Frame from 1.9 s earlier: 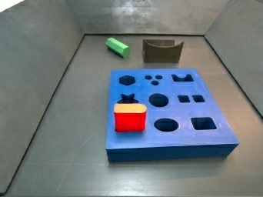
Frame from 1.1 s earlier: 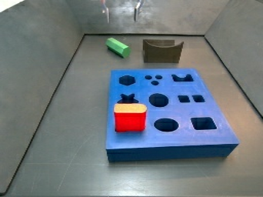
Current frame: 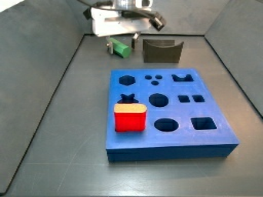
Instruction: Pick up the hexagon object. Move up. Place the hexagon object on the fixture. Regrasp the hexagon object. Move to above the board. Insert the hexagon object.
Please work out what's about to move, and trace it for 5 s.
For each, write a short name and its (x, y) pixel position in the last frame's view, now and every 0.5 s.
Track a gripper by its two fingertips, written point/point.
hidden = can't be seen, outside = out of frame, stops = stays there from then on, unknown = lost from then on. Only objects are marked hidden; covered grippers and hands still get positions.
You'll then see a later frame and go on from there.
green hexagonal peg: (119, 47) (122, 47) (121, 46) (122, 44) (122, 34) (123, 18) (123, 3) hidden hidden hidden (168, 0)
gripper: (133, 50)/(114, 53) (128, 51)/(117, 53) (126, 49)/(117, 51) (126, 48)/(118, 50) (127, 38)/(118, 40) (127, 23)/(117, 24) (127, 3)/(116, 5) outside outside outside (173, 4)/(160, 5)

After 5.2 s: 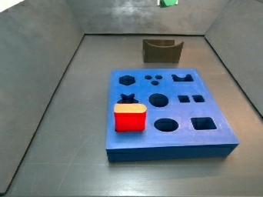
green hexagonal peg: (168, 0) (166, 1) (166, 10) (165, 29) (164, 39) (164, 42) stops
gripper: (175, 5)/(162, 6) (174, 5)/(161, 6) (173, 14)/(160, 14) (170, 36)/(159, 36) (176, 48)/(152, 48) (180, 32)/(155, 31) (184, 15)/(157, 13) (189, 1)/outside (188, 2)/outside (187, 2)/outside outside

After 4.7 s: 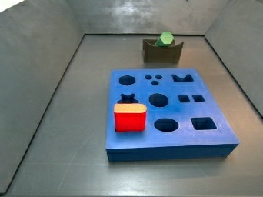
green hexagonal peg: (164, 42) (164, 42) (164, 42) (164, 42) (164, 42) (164, 42) (164, 42) (162, 42) (167, 33) (174, 17) hidden
gripper: (186, 1)/outside outside outside outside (179, 6)/(151, 4) (175, 24)/(150, 24) (174, 38)/(149, 38) (174, 41)/(150, 41) (171, 35)/(160, 35) (180, 14)/(168, 14) outside

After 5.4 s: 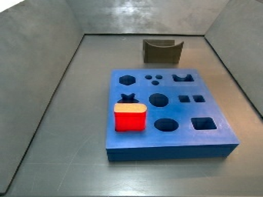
green hexagonal peg: hidden hidden hidden (135, 0) (127, 0) (124, 11) (125, 31) (129, 53) (128, 56) (128, 61) (127, 62)
gripper: outside outside outside outside outside outside (141, 27)/(123, 25) (138, 47)/(122, 45) (138, 50)/(121, 49) (137, 54)/(121, 53) (137, 55)/(122, 53)

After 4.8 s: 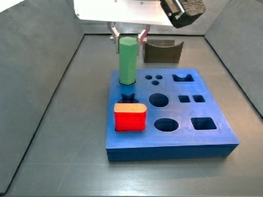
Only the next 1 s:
green hexagonal peg: (128, 61) (127, 63) (126, 74)
gripper: (137, 54)/(121, 53) (137, 57)/(121, 55) (136, 69)/(122, 67)

